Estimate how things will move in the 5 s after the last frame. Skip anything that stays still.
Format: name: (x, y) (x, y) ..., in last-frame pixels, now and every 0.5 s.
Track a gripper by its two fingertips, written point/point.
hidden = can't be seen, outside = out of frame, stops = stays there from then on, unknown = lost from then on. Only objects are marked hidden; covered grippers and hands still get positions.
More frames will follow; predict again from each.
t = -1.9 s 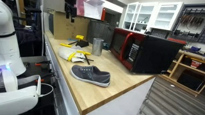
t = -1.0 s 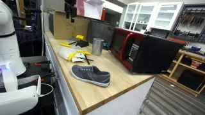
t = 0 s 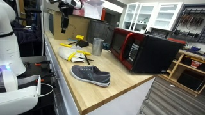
gripper: (64, 33)/(63, 28) (61, 27)/(63, 26) (61, 24)/(63, 23) (63, 27)/(65, 28) (64, 36)/(67, 36) (66, 43)/(70, 41) (68, 47)/(74, 45) (68, 53)/(74, 50) (67, 57)/(74, 55) (68, 59)/(75, 56) (68, 59)/(75, 56)

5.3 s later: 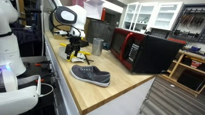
gripper: (69, 59)/(76, 57) (73, 58)/(76, 57) (74, 58)/(75, 57) (74, 57)/(75, 57) (74, 56)/(75, 56) (74, 53)/(78, 51) (70, 53)/(77, 50) (72, 55)/(76, 53) (71, 55)/(77, 53) (73, 57)/(78, 56) (75, 58)/(77, 57)

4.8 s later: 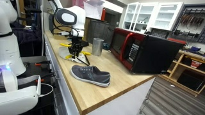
yellow T-handle hex key: (76, 58) (76, 58) (76, 58) (77, 57) (77, 54) (77, 51) (76, 50) (75, 54) (74, 56) (73, 58) (73, 58)
gripper: (74, 58)/(77, 57) (75, 58)/(76, 58) (75, 59)/(77, 59) (77, 57)/(78, 57) (78, 52)/(79, 52) (77, 50)/(79, 49) (75, 50)/(76, 50) (73, 53)/(75, 52) (72, 55)/(75, 54) (70, 53)/(78, 51) (69, 52)/(78, 50)

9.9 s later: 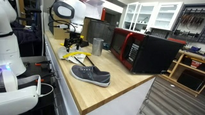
gripper: (69, 52)/(77, 49) (70, 50)/(76, 48) (73, 53)/(78, 51) (76, 58)/(80, 54) (78, 57)/(82, 52) (79, 56)/(82, 50) stops

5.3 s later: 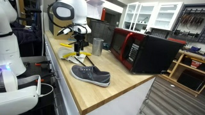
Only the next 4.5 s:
gripper: (79, 56)/(82, 50) (79, 56)/(82, 50) (79, 56)/(82, 50) (79, 56)/(82, 50) (79, 56)/(82, 50) (80, 55)/(83, 50) (82, 54)/(83, 49) (83, 52)/(82, 46) (79, 52)/(78, 45) (77, 54)/(75, 47)

